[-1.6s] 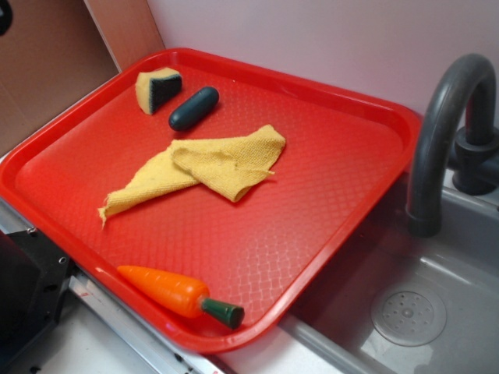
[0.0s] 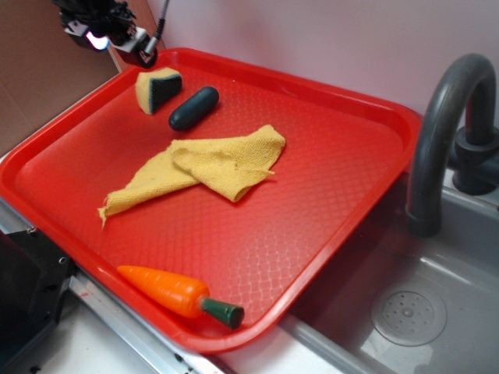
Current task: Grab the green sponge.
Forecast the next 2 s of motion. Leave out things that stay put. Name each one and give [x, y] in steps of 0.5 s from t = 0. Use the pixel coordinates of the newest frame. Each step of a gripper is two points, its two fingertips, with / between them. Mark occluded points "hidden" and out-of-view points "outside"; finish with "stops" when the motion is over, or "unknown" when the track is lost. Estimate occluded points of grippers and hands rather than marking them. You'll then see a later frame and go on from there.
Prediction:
yellow and green sponge: [158, 90] [158, 90] [147, 75] [119, 38] [90, 2]
robot's right gripper: [102, 38]/[142, 51] [131, 64]/[165, 76] [146, 86]/[173, 98] [134, 71]/[154, 80] [91, 6]/[108, 10]

